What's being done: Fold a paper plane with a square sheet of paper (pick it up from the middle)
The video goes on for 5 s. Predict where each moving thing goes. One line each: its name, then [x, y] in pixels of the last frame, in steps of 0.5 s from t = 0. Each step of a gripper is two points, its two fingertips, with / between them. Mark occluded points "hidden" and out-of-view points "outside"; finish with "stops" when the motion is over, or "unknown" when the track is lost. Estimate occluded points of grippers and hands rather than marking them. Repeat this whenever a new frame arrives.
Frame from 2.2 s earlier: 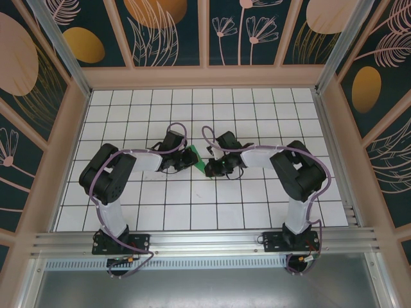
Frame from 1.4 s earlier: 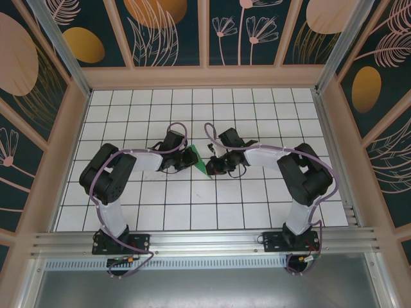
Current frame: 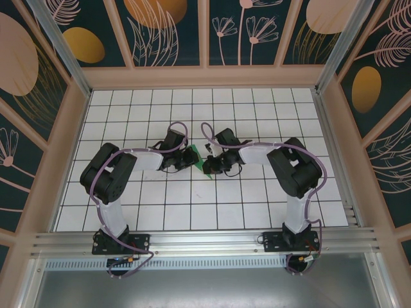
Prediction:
green paper plane: [198, 159] [198, 159] [198, 159] [196, 157] [190, 154] [182, 151] [173, 147] [173, 147] [178, 150] stops
robot's left gripper: [195, 161]/[197, 160] [196, 160]/[199, 158] [187, 150]/[190, 149] [185, 148]/[189, 148] [164, 141]/[169, 139] [166, 143]/[170, 141] [158, 131]/[164, 129] [153, 138]/[159, 135] [163, 142]/[167, 140] [170, 150]/[173, 148] [170, 151]/[173, 149]
robot's right gripper: [203, 172]/[205, 172] [205, 173]/[206, 173] [205, 173]/[206, 173] [206, 173]/[206, 173] [206, 173]/[206, 173] [202, 160]/[204, 160] [178, 153]/[180, 153] [175, 155]/[177, 155] [181, 154]/[183, 154] stops

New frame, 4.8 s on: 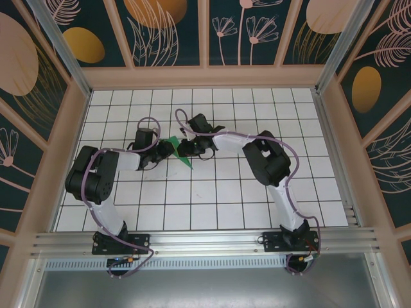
green paper plane: [177, 150] [177, 150] [177, 150] [177, 150] [177, 150] [177, 150] [177, 150] [178, 151] [180, 152] [182, 150] [204, 147]
robot's left gripper: [170, 151]/[173, 149] [170, 150]/[173, 148] [172, 145]/[175, 143] [167, 143]/[170, 142] [164, 142]/[167, 140] [162, 141]/[166, 139] [153, 139]/[158, 136] [148, 138]/[157, 132] [167, 149]/[174, 144] [174, 149]/[174, 148] [197, 141]/[197, 141]
robot's right gripper: [179, 155]/[182, 154] [181, 159]/[184, 159] [182, 160]/[184, 159] [182, 160]/[184, 160] [182, 161]/[184, 160] [182, 161]/[184, 160] [182, 160]/[184, 160] [181, 139]/[191, 138] [205, 145]/[219, 146] [208, 143]/[220, 145] [220, 138]/[231, 141]

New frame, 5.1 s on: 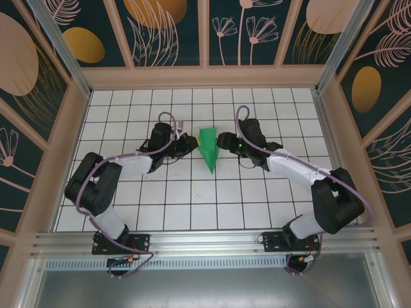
green paper plane: [209, 147] [204, 157] [202, 157] [201, 158] [200, 158] [200, 159] [200, 160] [199, 159] [225, 139] [242, 126] [243, 124]
robot's left gripper: [199, 143]/[199, 143] [195, 154]/[195, 154] [191, 158]/[191, 158] [191, 158]/[191, 158] [191, 158]/[191, 158] [191, 158]/[191, 158] [190, 159]/[191, 158] [180, 155]/[184, 153] [149, 151]/[164, 141] [142, 152]/[159, 142] [143, 154]/[160, 144]
robot's right gripper: [220, 140]/[231, 144] [211, 158]/[222, 160] [201, 162]/[211, 163] [201, 165]/[210, 165] [200, 165]/[209, 165] [199, 167]/[206, 167] [199, 166]/[203, 166] [200, 165]/[201, 165] [225, 140]/[226, 140] [245, 130]/[246, 130] [244, 128]/[247, 128]

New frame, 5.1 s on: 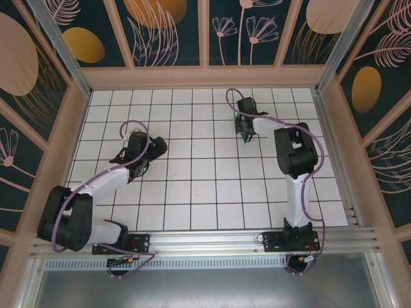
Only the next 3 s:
robot's left gripper: [143, 154]/[160, 144] [143, 155]/[161, 144] [136, 144]/[155, 133] [103, 146]/[125, 134] [105, 152]/[128, 146] [107, 144]/[130, 139] [106, 142]/[129, 137]
robot's right gripper: [243, 128]/[246, 128] [238, 129]/[240, 129] [234, 111]/[249, 112] [276, 120]/[298, 128] [289, 142]/[310, 151] [283, 134]/[304, 140] [279, 136]/[301, 140]

